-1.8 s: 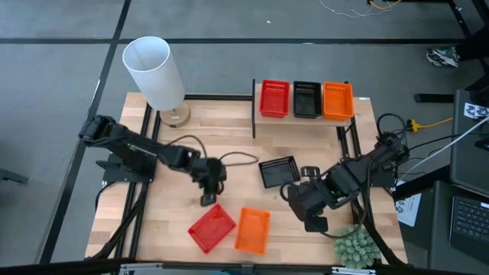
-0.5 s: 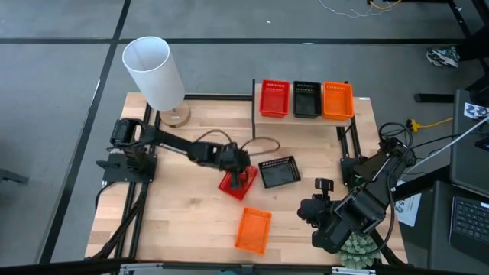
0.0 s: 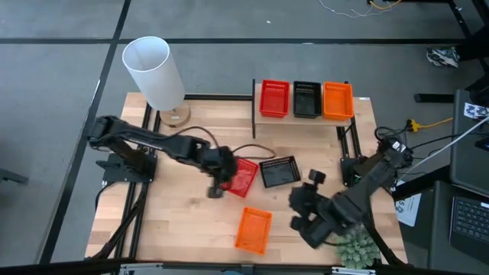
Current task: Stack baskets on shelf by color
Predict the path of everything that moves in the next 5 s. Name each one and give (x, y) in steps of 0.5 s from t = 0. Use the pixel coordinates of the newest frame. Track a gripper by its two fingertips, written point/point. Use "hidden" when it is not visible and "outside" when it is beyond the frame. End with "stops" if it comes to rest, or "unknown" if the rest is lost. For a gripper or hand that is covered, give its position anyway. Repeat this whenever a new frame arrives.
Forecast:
red plastic basket: (239, 177) (239, 176) (239, 176) (240, 175) (242, 167) (244, 157) (260, 123) (275, 89) (277, 92) (276, 98) (276, 98)
robot's left gripper: (234, 179)/(234, 179) (192, 180)/(192, 180) (191, 177)/(191, 177) (194, 179)/(194, 179) (196, 180)/(196, 180) (198, 180)/(198, 180) (200, 166)/(200, 166) stops
robot's right gripper: (291, 195)/(293, 188) (242, 202)/(243, 196) (232, 192)/(233, 187) (232, 196)/(233, 191) (240, 190)/(240, 190) (243, 176)/(243, 176) (262, 126)/(262, 126) (274, 108)/(274, 108) (275, 110)/(275, 110) (276, 110)/(277, 104) (270, 109)/(271, 101)

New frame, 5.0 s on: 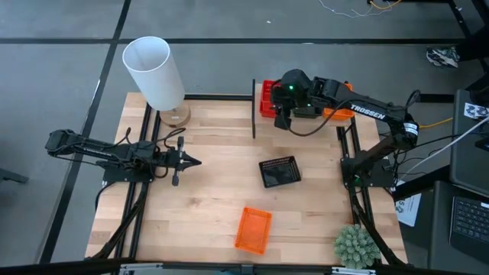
robot's right gripper: (270, 109)/(271, 101) (263, 100)/(266, 92) (270, 103)/(273, 95) (270, 114)/(273, 106) (289, 88)/(295, 82) (293, 91)/(299, 85) (291, 91)/(297, 85) (298, 83)/(304, 77) (290, 123)/(294, 118) (276, 163)/(279, 155) (268, 181)/(270, 173)

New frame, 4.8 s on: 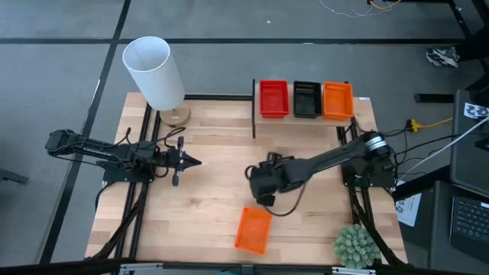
black plastic basket: (280, 172) (280, 172) (279, 169) (277, 164) (277, 163) (277, 162) (272, 161) (270, 149) (284, 127) (302, 103) (311, 93)
robot's right gripper: (260, 180)/(262, 172) (292, 184)/(294, 176) (304, 180)/(305, 173) (290, 161)/(292, 154) (266, 188)/(268, 180) (271, 182)/(272, 174) (272, 179)/(272, 179) (266, 177)/(266, 177) (295, 117)/(295, 117) (311, 116)/(311, 116) (310, 113)/(310, 113)

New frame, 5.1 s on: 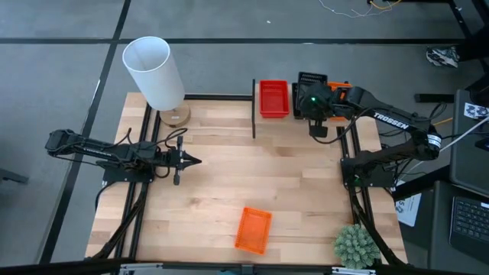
robot's right gripper: (310, 113)/(310, 113) (310, 113)/(310, 109) (308, 107)/(309, 101) (305, 108)/(308, 102) (303, 111)/(306, 106) (305, 104)/(308, 99) (301, 113)/(305, 108) (272, 198)/(270, 193) (251, 232)/(251, 225) (243, 250)/(243, 243) (250, 254)/(251, 248)

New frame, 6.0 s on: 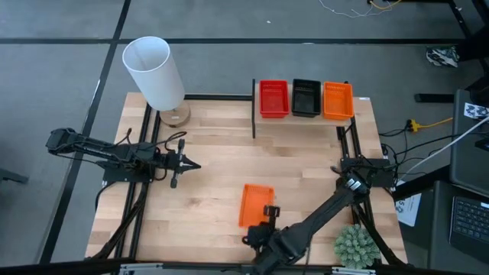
orange plastic basket: (256, 206) (290, 165) (325, 124) (342, 97) (344, 88) (340, 88) (339, 91) (338, 96) stops
robot's left gripper: (201, 166)/(201, 166) (201, 159)/(201, 159) (199, 157)/(199, 157) stops
robot's right gripper: (258, 229)/(258, 229) (283, 187)/(283, 187) (324, 140)/(324, 140) (338, 120)/(338, 120) (347, 108)/(347, 108) (342, 105)/(342, 105) (343, 109)/(343, 109) (343, 110)/(343, 106) (344, 113)/(345, 106) (320, 125)/(323, 120) (283, 151)/(284, 146)

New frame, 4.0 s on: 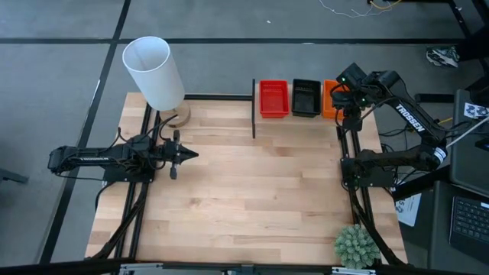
robot's right gripper: (344, 113)/(345, 106) (320, 125)/(323, 120) (283, 151)/(284, 146) (294, 160)/(294, 153) (305, 152)/(305, 145) stops

